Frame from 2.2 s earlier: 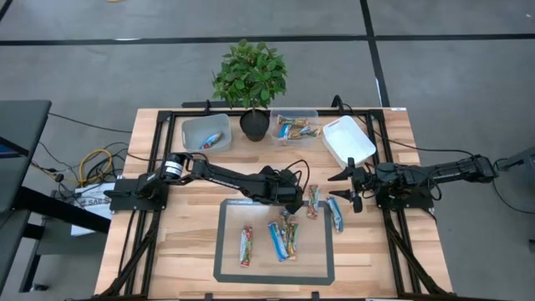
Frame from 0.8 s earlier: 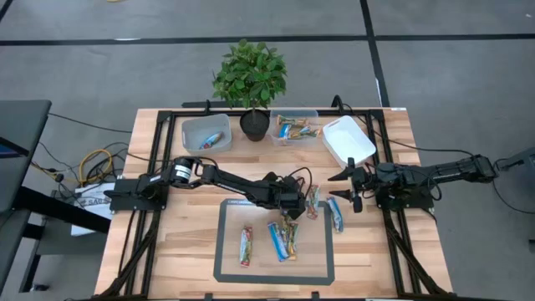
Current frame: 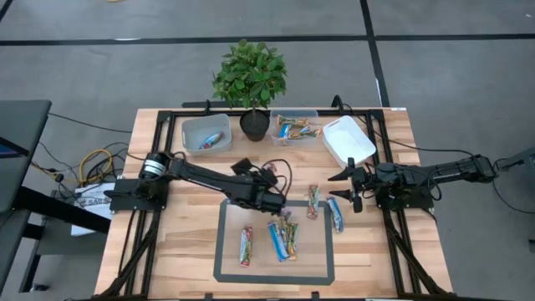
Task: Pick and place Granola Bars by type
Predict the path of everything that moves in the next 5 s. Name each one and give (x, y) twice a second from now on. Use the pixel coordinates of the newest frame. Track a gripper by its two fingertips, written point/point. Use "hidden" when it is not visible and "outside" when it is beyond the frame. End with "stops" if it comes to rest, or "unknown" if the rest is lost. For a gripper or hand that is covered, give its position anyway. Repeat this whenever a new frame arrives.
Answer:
granola bar with red and green wrapper: (270, 178) (251, 152) (227, 138) hidden hidden hidden hidden hidden (207, 137) stops
robot's left gripper: (259, 177)/(260, 178) (244, 150)/(245, 152) (216, 138)/(217, 139) (219, 134)/(220, 135) (204, 130)/(205, 131) (199, 140)/(201, 142) (192, 131)/(201, 137) (214, 137)/(223, 148) (238, 199)/(232, 210) (246, 233)/(236, 237) (250, 243)/(239, 245)

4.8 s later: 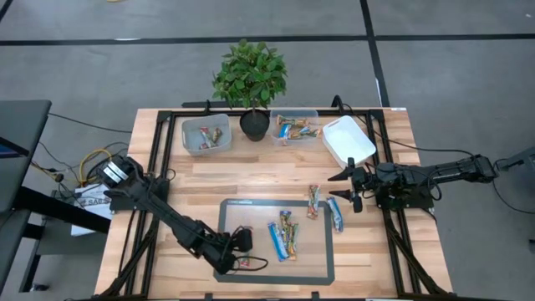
robot's left gripper: (250, 243)/(239, 245) (253, 242)/(242, 244) (254, 245)/(242, 247) (247, 249)/(238, 251) (254, 240)/(251, 242) (266, 189)/(265, 192) (226, 154)/(228, 157) (204, 137)/(206, 139) (205, 131)/(207, 134) (202, 128)/(209, 135) (221, 142)/(227, 152)

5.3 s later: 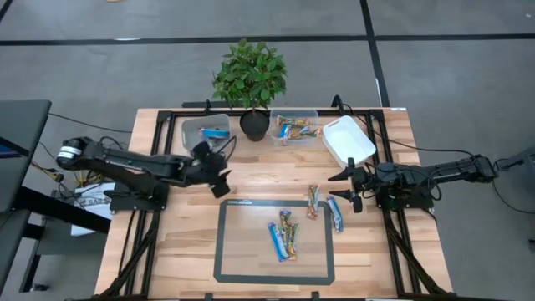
robot's left gripper: (226, 158)/(231, 168) (222, 170)/(224, 182) (217, 171)/(218, 183) (211, 180)/(209, 193) stops
robot's right gripper: (329, 192)/(328, 181) (329, 192)/(328, 181) (329, 192)/(328, 181) (329, 192)/(328, 181) (329, 192)/(328, 181) (329, 192)/(328, 181) (329, 192)/(328, 183) (321, 178)/(324, 173) (313, 192)/(322, 188) (310, 202)/(320, 197) (310, 204)/(319, 199)

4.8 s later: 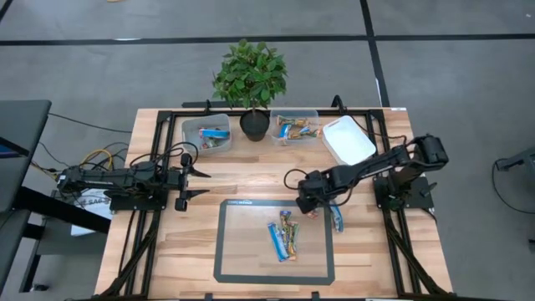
granola bar with red-ended wrapper: (313, 201) (313, 201) (287, 182) (254, 152) (226, 134) (210, 128) (212, 136) stops
robot's right gripper: (310, 203)/(319, 199) (309, 202)/(315, 199) (276, 185)/(276, 184) (252, 150)/(253, 149) (221, 127)/(222, 125) (212, 124)/(215, 117) (212, 135)/(217, 122) (228, 162)/(232, 147) (277, 185)/(284, 174) (318, 196)/(328, 187) (333, 212)/(345, 205)

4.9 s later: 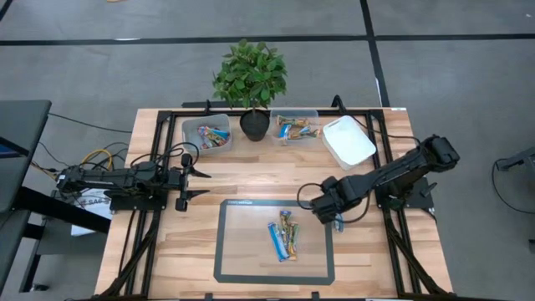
granola bar with blue wrapper: (335, 214) (335, 214) (336, 213) (322, 185) (340, 141) (340, 143) stops
robot's right gripper: (331, 208)/(343, 200) (331, 219)/(342, 211) (333, 218)/(339, 214) (322, 186)/(323, 185) (345, 144)/(346, 144) (345, 144)/(355, 138) (303, 206)/(312, 199) (287, 230)/(297, 222) (280, 224)/(291, 216) (284, 225)/(294, 217) (283, 224)/(286, 221)

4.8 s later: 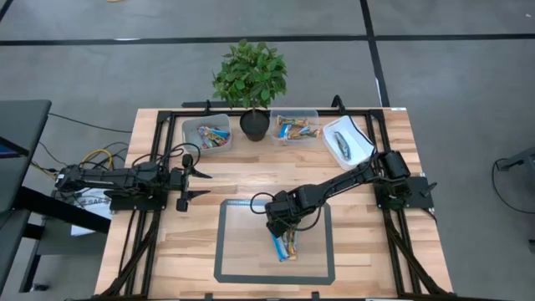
granola bar with purple-ended wrapper: (286, 228) (285, 226) (293, 207) (304, 184) hidden hidden (336, 145) stops
granola bar with blue wrapper: (278, 242) (278, 242) (278, 242) (278, 242) (278, 242) (278, 242) (278, 242) (278, 242) (278, 242) (275, 233) (271, 218)
robot's right gripper: (283, 224)/(290, 219) (283, 223)/(283, 223) (287, 193)/(287, 193) (334, 139)/(334, 139) (354, 133)/(355, 133) (341, 144)/(349, 137) (301, 190)/(311, 181) (276, 242)/(285, 230) (276, 246)/(285, 234) (277, 243)/(283, 235) (266, 221)/(266, 220)

